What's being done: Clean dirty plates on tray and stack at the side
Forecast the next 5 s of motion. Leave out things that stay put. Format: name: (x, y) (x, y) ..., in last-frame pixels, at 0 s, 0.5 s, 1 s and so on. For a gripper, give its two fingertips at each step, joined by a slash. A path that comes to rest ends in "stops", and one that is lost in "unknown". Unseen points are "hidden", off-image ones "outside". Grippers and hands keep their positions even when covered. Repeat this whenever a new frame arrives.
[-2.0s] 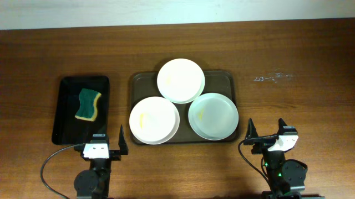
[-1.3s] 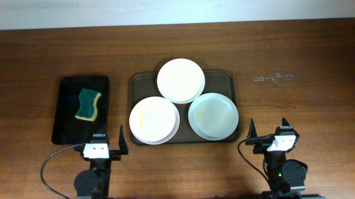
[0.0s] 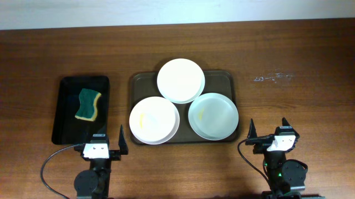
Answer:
robot's left gripper: (87, 127)/(118, 126) (87, 127)/(118, 126) (87, 127)/(118, 126) (87, 127)/(118, 126) (128, 125)/(153, 149) (92, 77)/(125, 82) (58, 96)/(84, 90) (77, 99)/(95, 98) (79, 106)/(94, 105) (74, 100)/(95, 99) (88, 105)/(88, 105)

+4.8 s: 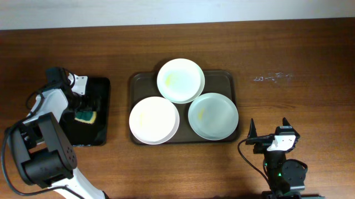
green and yellow sponge: (87, 110) hidden hidden hidden hidden hidden (132, 102) (157, 119) stops
robot's left gripper: (77, 104)/(100, 103) (68, 78)/(68, 78) (58, 75)/(58, 75) (61, 85)/(61, 85) (74, 80)/(74, 80) (67, 90)/(67, 90) (148, 101)/(148, 101) (146, 100)/(162, 96) (92, 105)/(118, 91) stops
robot's right gripper: (253, 120)/(283, 119) (253, 120)/(283, 119) (253, 120)/(283, 119) (253, 120)/(283, 119) (253, 120)/(283, 119) (253, 120)/(283, 119) (253, 120)/(283, 119) (253, 120)/(283, 119) (238, 124)/(265, 112) (256, 152)/(282, 105) (178, 108)/(193, 109)

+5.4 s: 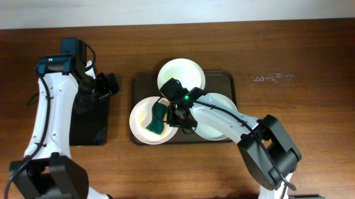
green and yellow sponge: (158, 118) (158, 118) (158, 119) (158, 119) (153, 117) (148, 114) (130, 114) (96, 111) stops
pale pink plate: (154, 121) (154, 121) (155, 121) (154, 121) (153, 120) (153, 120) (153, 119) (151, 108) (165, 90) (219, 90) (267, 90)
robot's left gripper: (92, 106)/(118, 92) (98, 105)/(124, 92) (125, 112)/(141, 108) (155, 119)/(163, 119) (128, 114)/(128, 114) (146, 112)/(146, 112) (122, 107)/(122, 107) (89, 108)/(89, 108) stops
robot's right gripper: (174, 123)/(181, 123) (177, 126)/(181, 126) (176, 125)/(178, 125) (176, 125)/(177, 125) (174, 125)/(175, 125) (177, 124)/(177, 124) (182, 123)/(182, 123) (176, 97)/(176, 97) (174, 81)/(174, 81) (252, 77)/(252, 77) (259, 85)/(273, 91)

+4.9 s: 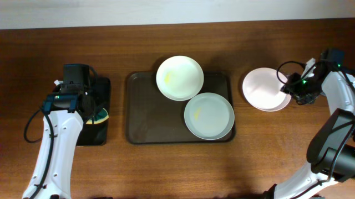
green and yellow sponge: (97, 111) (101, 107) (110, 100) (148, 109) (130, 104) (139, 116) (108, 104) (97, 106) stops
cream white plate: (180, 78) (171, 89) (155, 108) (154, 112) (154, 113) (154, 113) (160, 99) (184, 77) (228, 80) (264, 87) (267, 88)
robot's left gripper: (89, 107)/(89, 107) (90, 106)/(90, 106) (96, 101)/(96, 101) (151, 107)/(151, 107) (125, 104)/(125, 104) (134, 116)/(134, 116) (88, 100)/(88, 100) (85, 102)/(85, 102) (86, 102)/(86, 102) (88, 102)/(88, 102) (90, 102)/(90, 102)
robot's right gripper: (281, 89)/(291, 95) (197, 74)/(211, 74) (175, 103)/(175, 103) (176, 105)/(176, 105) (176, 106)/(176, 106) (177, 105)/(177, 105) (170, 87)/(171, 87) (176, 66)/(176, 66) (281, 94)/(281, 94) (233, 96)/(245, 98) (228, 118)/(236, 119)

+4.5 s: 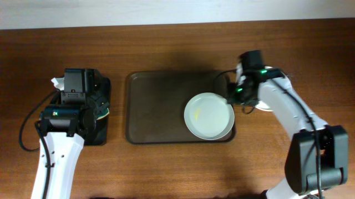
green and yellow sponge: (99, 106) (100, 106) (101, 104) (118, 102) (164, 112) (146, 106) (156, 113) hidden (85, 105) (81, 107) (80, 108)
pale blue plate: (209, 116) (202, 115) (193, 115) (180, 115) (173, 119) (170, 120) (169, 120) (173, 119) (189, 106) (181, 88) (206, 82)
robot's left gripper: (88, 102)/(88, 102) (90, 102)/(90, 102) (90, 102)/(90, 102) (112, 95)/(112, 95) (169, 114)/(169, 114) (143, 109)/(143, 109) (159, 113)/(159, 113) (106, 93)/(106, 93) (77, 100)/(78, 99) (68, 108)/(89, 87) (69, 108)/(89, 88)
robot's right gripper: (228, 99)/(240, 100) (228, 118)/(235, 118) (208, 116)/(214, 117) (203, 115)/(203, 115) (196, 117)/(196, 117) (192, 118)/(192, 118) (193, 117)/(193, 117) (199, 118)/(200, 118) (210, 95)/(210, 95) (192, 82)/(192, 82) (208, 81)/(208, 81)

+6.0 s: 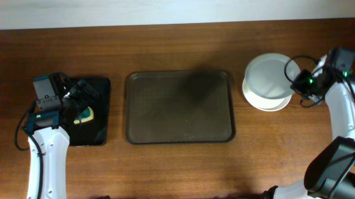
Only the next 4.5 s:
pale blue plate: (272, 76) (267, 87) stops
robot's left gripper: (69, 108)/(89, 88) (69, 108)/(89, 88) (69, 108)/(89, 88) (69, 108)/(89, 87) (69, 108)/(89, 87) (69, 108)/(89, 87) (71, 124)/(92, 104) (83, 121)/(112, 116) (82, 130)/(111, 123) (82, 128)/(113, 125)
robot's right gripper: (297, 88)/(297, 88) (269, 93)/(287, 108) (256, 153)/(284, 160) (252, 149)/(281, 141) (241, 123)/(266, 118) (248, 121)/(277, 118) stops

